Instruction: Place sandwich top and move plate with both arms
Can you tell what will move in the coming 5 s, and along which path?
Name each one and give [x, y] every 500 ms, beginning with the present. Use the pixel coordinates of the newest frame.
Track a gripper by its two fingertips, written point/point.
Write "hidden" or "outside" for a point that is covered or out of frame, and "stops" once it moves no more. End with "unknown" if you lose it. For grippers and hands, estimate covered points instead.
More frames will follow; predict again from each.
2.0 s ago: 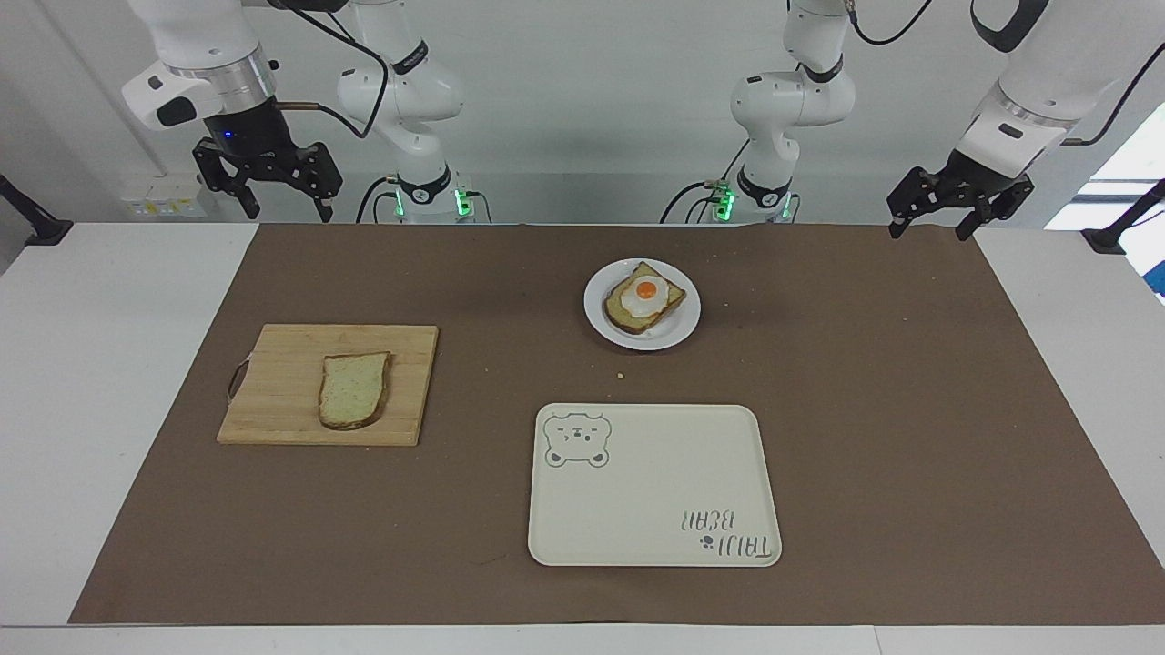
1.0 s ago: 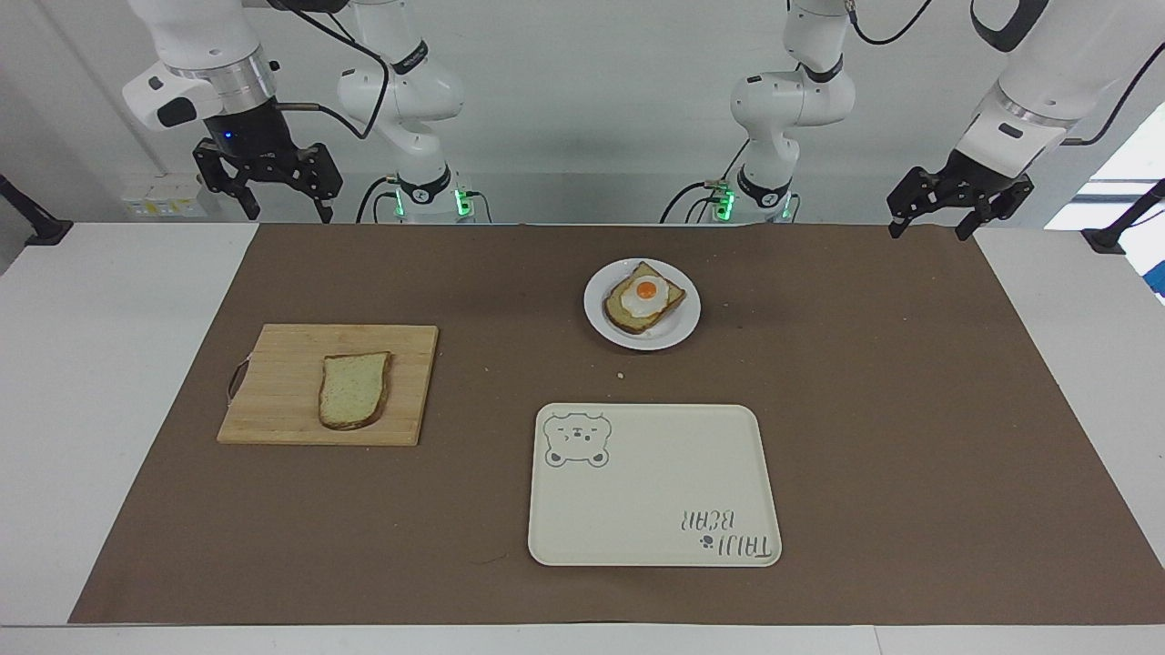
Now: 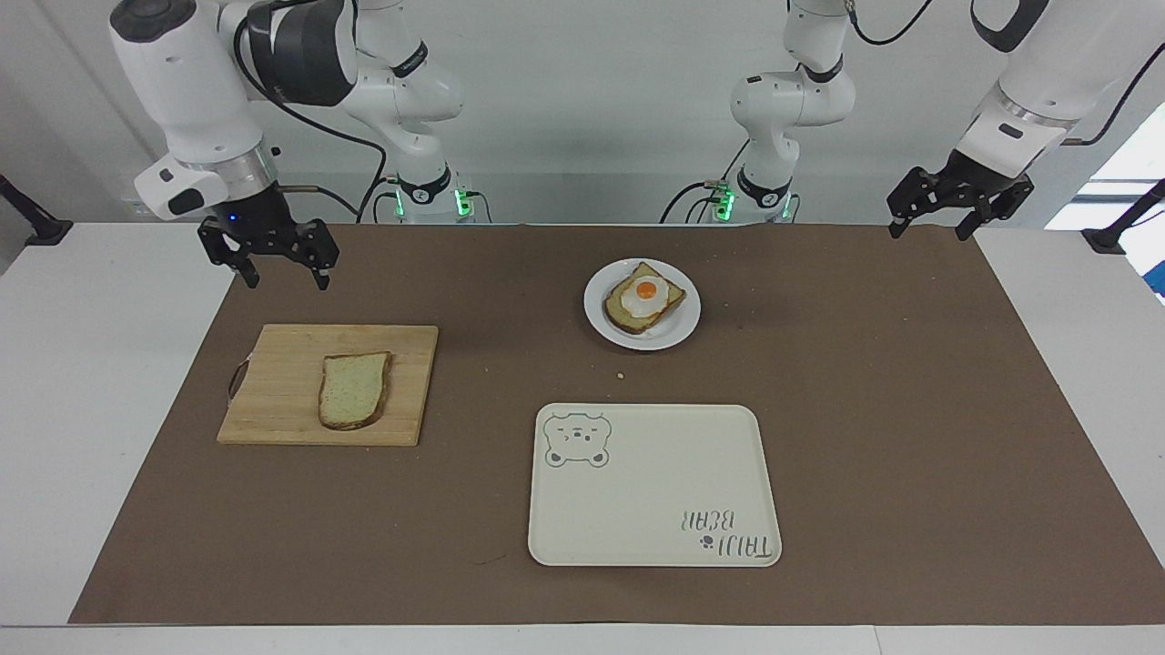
robot's right gripper: [257, 305]/[321, 307] [247, 359]/[309, 360] [249, 366]/[310, 367] [253, 369]/[314, 369] [254, 370]/[315, 370] [260, 384]/[320, 384] [264, 387]/[324, 386] [269, 394]/[328, 393] [291, 406]/[347, 405] [303, 409]/[354, 402] [303, 394]/[351, 384]

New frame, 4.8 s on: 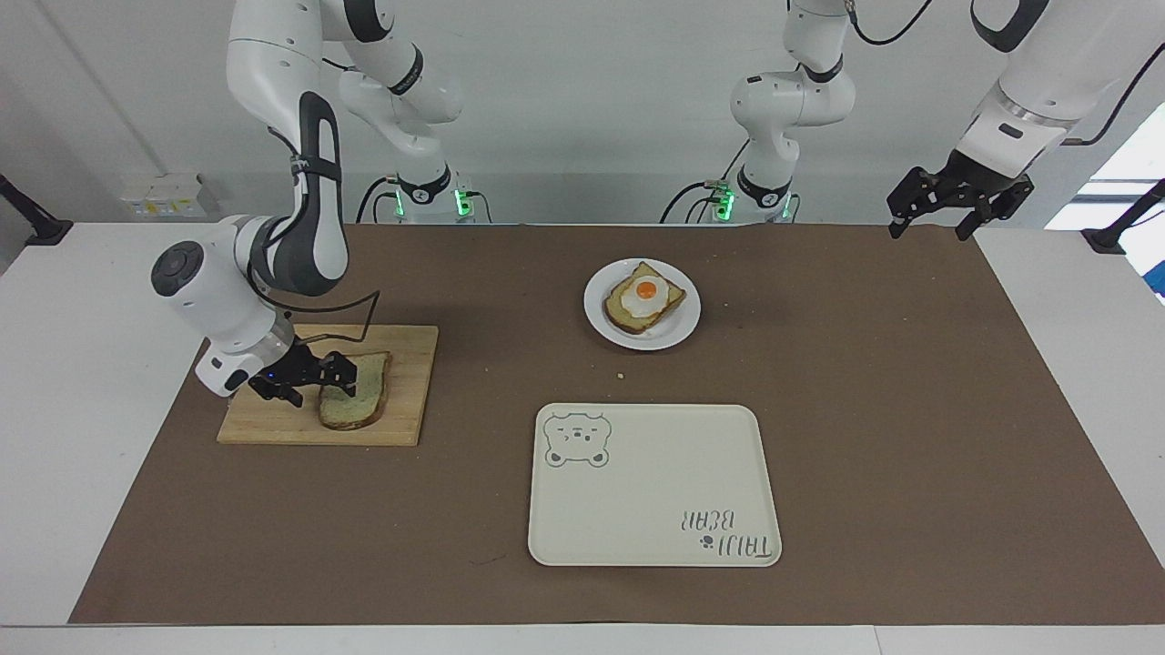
plain bread slice: [355, 389] [355, 389] [356, 389] [358, 389] [360, 373] [393, 338] [412, 323] [455, 315] [572, 303] [624, 298] [643, 300]
robot's right gripper: [301, 401]/[350, 391] [306, 391]/[352, 380] [323, 388]/[334, 386] [328, 388]/[330, 387] [328, 368]/[329, 367] [358, 333]/[360, 332] [405, 315]/[407, 314] [479, 301]/[481, 300] [548, 297]/[550, 296] [603, 290]/[605, 290] [617, 295]/[618, 295]

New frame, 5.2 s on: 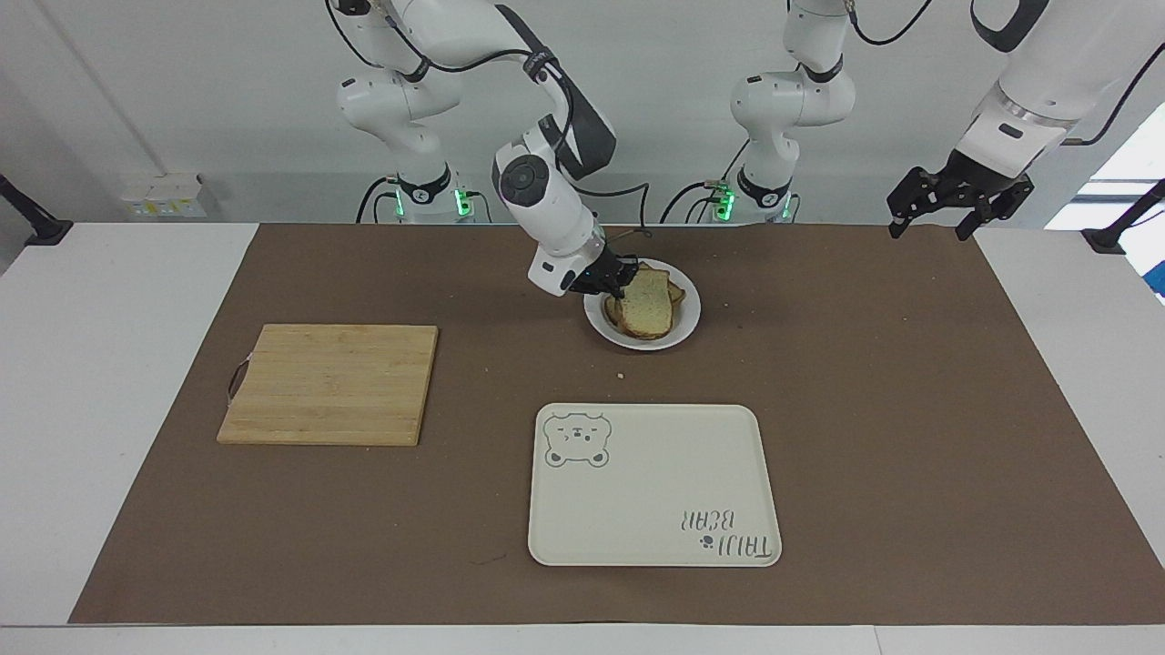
robot's left gripper: [898, 233]/[959, 235] [898, 233]/[959, 235] [898, 233]/[959, 235] [898, 233]/[959, 235] [883, 231]/[944, 236] [807, 268]/[856, 281] [760, 285]/[799, 308] [720, 293]/[749, 320] [679, 294]/[705, 317] [674, 306]/[683, 313] [679, 305]/[681, 307]
robot's right gripper: [624, 294]/[625, 294] [614, 298]/[625, 295] [561, 325]/[605, 316] [480, 342]/[532, 336] [430, 315]/[487, 311] [379, 263]/[441, 263] [319, 210]/[385, 214] [246, 187]/[309, 196] [243, 189]/[307, 195] [249, 200]/[315, 204] [247, 201]/[313, 205]

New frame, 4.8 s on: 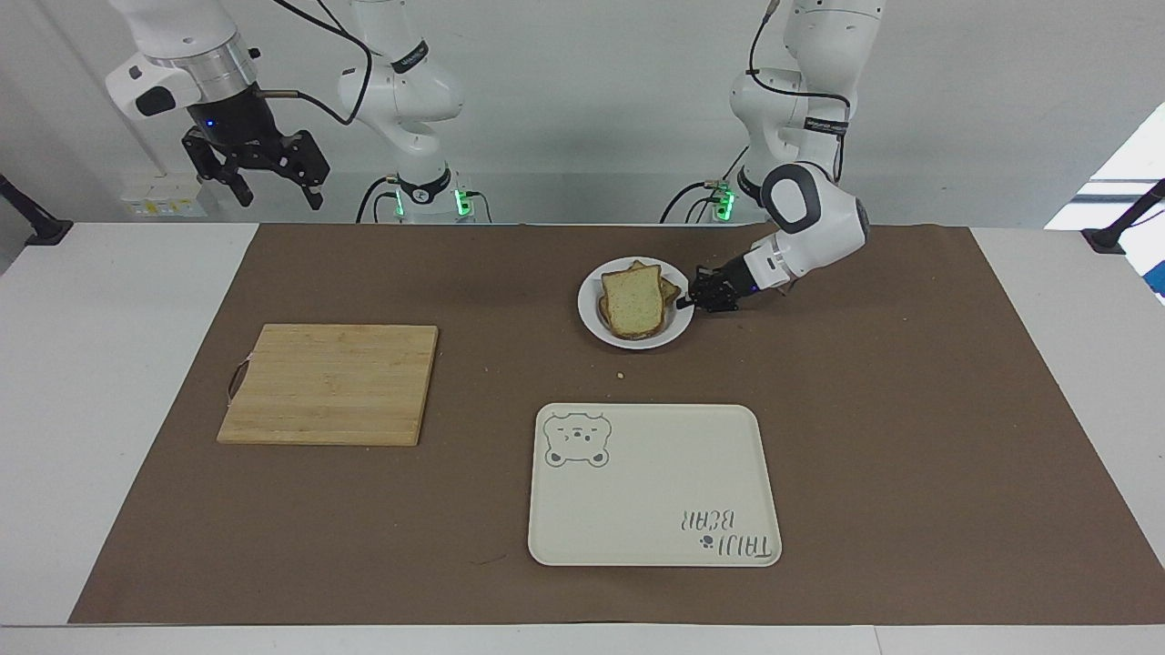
plain bread slice: [633, 302] [648, 310] [664, 330] [686, 384] [681, 448] [665, 462] [656, 469] stops
white round plate: [635, 302] [649, 310] [666, 330] [686, 384] [683, 446] [667, 459] [656, 466] stops
toast with fried egg: [639, 298] [651, 305] [666, 324] [686, 377] [681, 437] [665, 451] [656, 458] stops
robot's left gripper: [677, 307]/[679, 309] [697, 310]/[698, 311] [722, 338]/[723, 339] [744, 391]/[745, 393] [736, 434]/[738, 435] [706, 453]/[707, 454] [704, 458]/[720, 465] [776, 448]/[808, 455] [847, 409]/[893, 410] [912, 323]/[969, 323] [955, 293]/[1010, 289]

